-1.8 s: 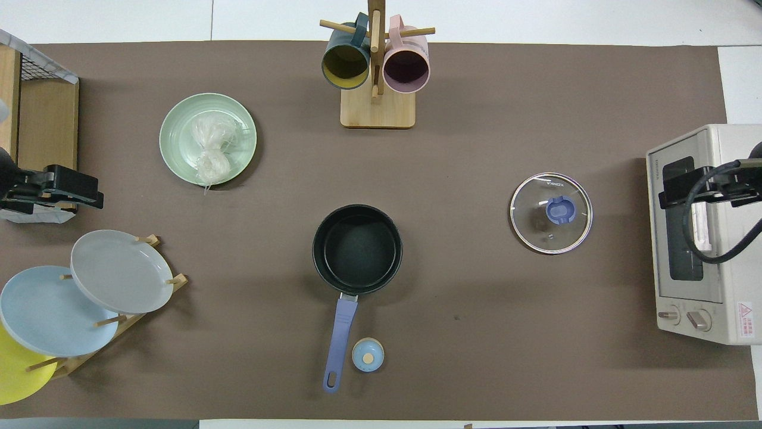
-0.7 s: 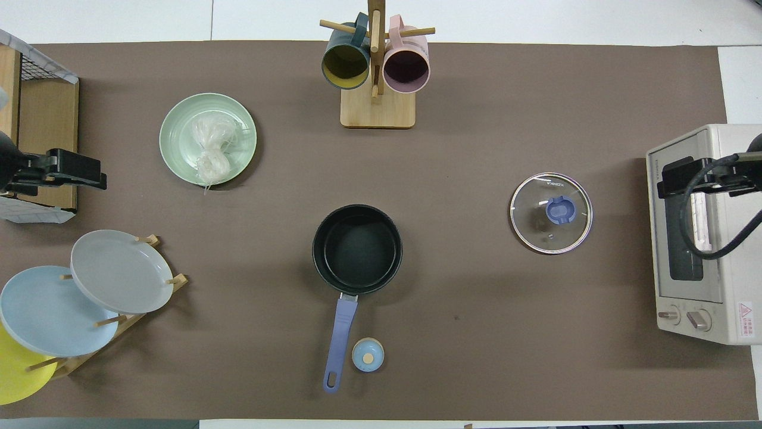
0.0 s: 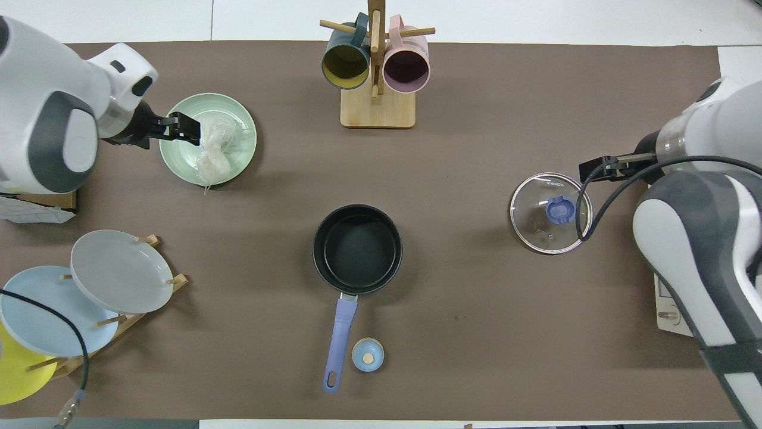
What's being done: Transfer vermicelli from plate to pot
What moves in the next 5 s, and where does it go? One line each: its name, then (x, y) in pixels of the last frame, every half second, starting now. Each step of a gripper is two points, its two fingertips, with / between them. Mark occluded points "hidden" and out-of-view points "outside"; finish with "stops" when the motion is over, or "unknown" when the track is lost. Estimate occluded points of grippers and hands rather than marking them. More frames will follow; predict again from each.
white vermicelli bundle: (212, 148) (212, 148) (212, 148) (203, 150) (195, 153) (258, 204) (340, 257) (360, 259) (360, 254) stops
glass lid with blue knob: (551, 213) (551, 213) (551, 213) (550, 213) (548, 213) (546, 213) (546, 213) (550, 210) (541, 213) (504, 225) (394, 251)
robot's left gripper: (198, 138)/(153, 141) (227, 137)/(186, 138) (230, 141)/(194, 141) (214, 137)/(202, 136) (197, 131)/(185, 132) (254, 185)/(240, 189) (354, 256)/(341, 258) (360, 248)/(348, 250) (367, 243)/(351, 245) (331, 219)/(282, 224) (145, 202)/(86, 203)
robot's right gripper: (635, 172)/(583, 177) (593, 180)/(547, 185) (583, 194)/(540, 199) (576, 201)/(533, 206) (572, 201)/(531, 209) (569, 202)/(536, 207) (566, 202)/(538, 207) (570, 198)/(541, 203) (566, 197)/(533, 204) (528, 211)/(493, 215) (420, 246)/(383, 245)

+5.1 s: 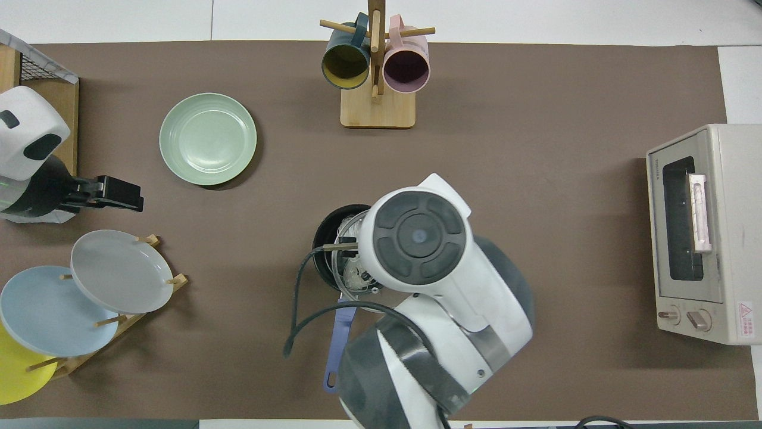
robot's left gripper: (136, 202)/(76, 204) (118, 195)/(54, 196) (114, 191)/(49, 191) (109, 184)/(44, 186) (113, 189)/(49, 190) (109, 189)/(44, 191) stops
robot's right gripper: (406, 250)/(369, 249) (382, 250)/(347, 252) (377, 244)/(343, 245) stops

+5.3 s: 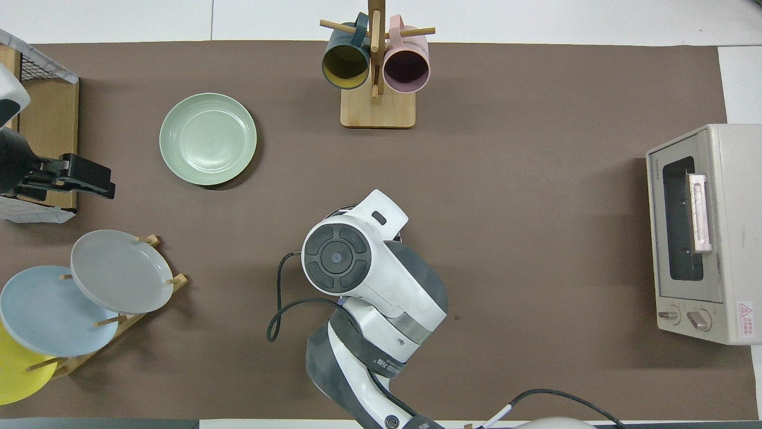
robot's right gripper: (380, 243)/(338, 245) (392, 226)/(342, 226) (490, 205)/(431, 205) (636, 202)/(567, 208) (687, 200)/(619, 205) (709, 204)/(642, 207) (721, 203)/(654, 205) (732, 203)/(664, 205) (737, 201)/(668, 203) (739, 202)/(670, 204) unknown

